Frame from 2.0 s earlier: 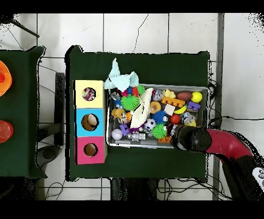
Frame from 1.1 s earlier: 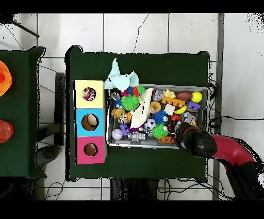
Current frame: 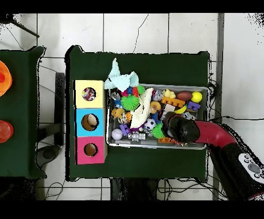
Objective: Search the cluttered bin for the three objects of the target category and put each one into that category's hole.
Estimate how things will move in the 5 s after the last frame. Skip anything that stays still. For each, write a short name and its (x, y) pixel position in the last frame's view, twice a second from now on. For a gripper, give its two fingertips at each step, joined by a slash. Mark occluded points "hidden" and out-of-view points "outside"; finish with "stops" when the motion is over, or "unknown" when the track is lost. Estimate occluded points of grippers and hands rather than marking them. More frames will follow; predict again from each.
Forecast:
gripper: (159, 112)/(166, 115) (162, 111)/(169, 114) (165, 110)/(172, 113) (169, 112)/(176, 115) (175, 117)/(182, 121) (182, 128)/(188, 132) (179, 133)/(186, 137) (176, 132)/(183, 136) (176, 130)/(182, 133) (179, 131)/(179, 131) (180, 130)/(180, 130)

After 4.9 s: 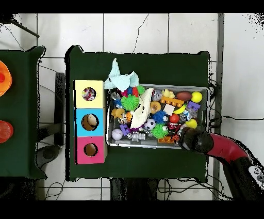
yellow ball: (192, 124) (197, 119) (197, 117) stops
gripper: (180, 131)/(180, 131) (189, 124)/(189, 124) (194, 117)/(194, 118) (189, 116)/(189, 116) (177, 118)/(177, 118) (167, 116)/(167, 116) (160, 116)/(160, 116) (151, 115)/(151, 115) (142, 114)/(142, 114) (143, 114)/(143, 114) (141, 117)/(141, 117)

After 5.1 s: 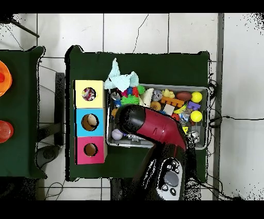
gripper: (139, 117)/(139, 117) (132, 111)/(132, 111) (125, 105)/(125, 105) (118, 102)/(118, 102) (107, 99)/(107, 99) (96, 98)/(96, 98) (89, 98)/(89, 98) (87, 100)/(87, 100) (87, 99)/(87, 99) (87, 97)/(87, 97) (91, 96)/(91, 96)

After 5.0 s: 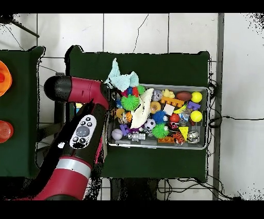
gripper: (91, 95)/(91, 95) (92, 92)/(92, 92) (92, 92)/(92, 93) (92, 92)/(92, 94) (91, 93)/(92, 94) (93, 93)/(94, 95) (95, 94)/(97, 98) (95, 92)/(97, 97) (93, 90)/(97, 97) (96, 86)/(99, 94) (98, 88)/(102, 95)

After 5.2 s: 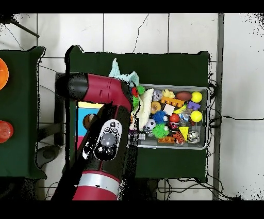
gripper: (100, 92)/(100, 92) (100, 93)/(100, 93) (95, 92)/(95, 92) (97, 92)/(97, 92) (98, 92)/(98, 92) (101, 95)/(101, 95) (103, 97)/(103, 97) (99, 97)/(99, 97) (95, 100)/(95, 100) (94, 99)/(94, 99) (97, 98)/(97, 98)

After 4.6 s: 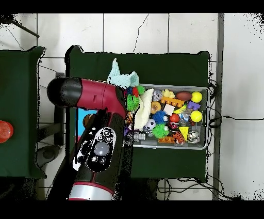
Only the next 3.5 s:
gripper: (94, 99)/(94, 99) (96, 96)/(96, 96) (98, 96)/(98, 96) (100, 95)/(100, 95) (102, 92)/(102, 92) (102, 91)/(102, 91) (101, 92)/(101, 92) (101, 94)/(101, 94)

